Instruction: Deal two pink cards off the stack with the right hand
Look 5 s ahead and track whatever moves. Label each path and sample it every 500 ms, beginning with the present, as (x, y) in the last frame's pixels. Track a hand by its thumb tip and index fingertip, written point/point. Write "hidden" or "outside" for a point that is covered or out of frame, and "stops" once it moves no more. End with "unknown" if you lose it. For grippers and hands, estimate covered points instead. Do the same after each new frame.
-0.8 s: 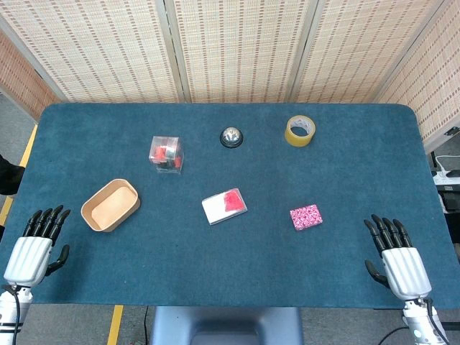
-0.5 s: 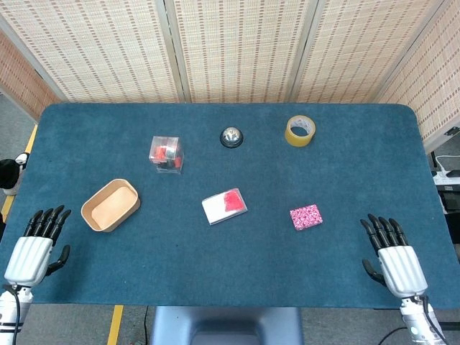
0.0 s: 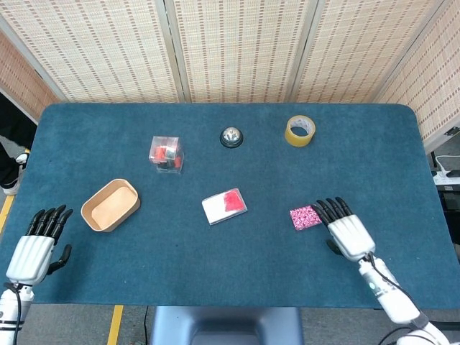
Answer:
pink patterned card: (306, 217) (306, 217) (306, 217) (306, 217) (306, 216) (296, 227) (286, 248) (283, 255) stops
right robot hand: (328, 241)/(312, 206) (314, 232)/(301, 202) (308, 228)/(297, 202) (308, 228)/(298, 204) (308, 227)/(298, 203) (299, 238)/(287, 215) (290, 258)/(276, 237) (289, 262)/(273, 240) (295, 248)/(280, 222) (305, 228)/(293, 202) (305, 227)/(294, 204)

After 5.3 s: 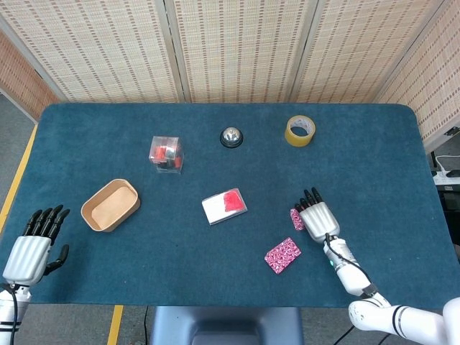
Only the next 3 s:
pink patterned card: (306, 216) (305, 218) (305, 218) (292, 222) (268, 231) (263, 232) (263, 231)
right robot hand: (305, 228)/(295, 206) (305, 228)/(296, 206) (305, 228)/(295, 206) (293, 233)/(282, 211) (271, 242)/(255, 222) (266, 243)/(249, 216) (298, 243)/(282, 210)

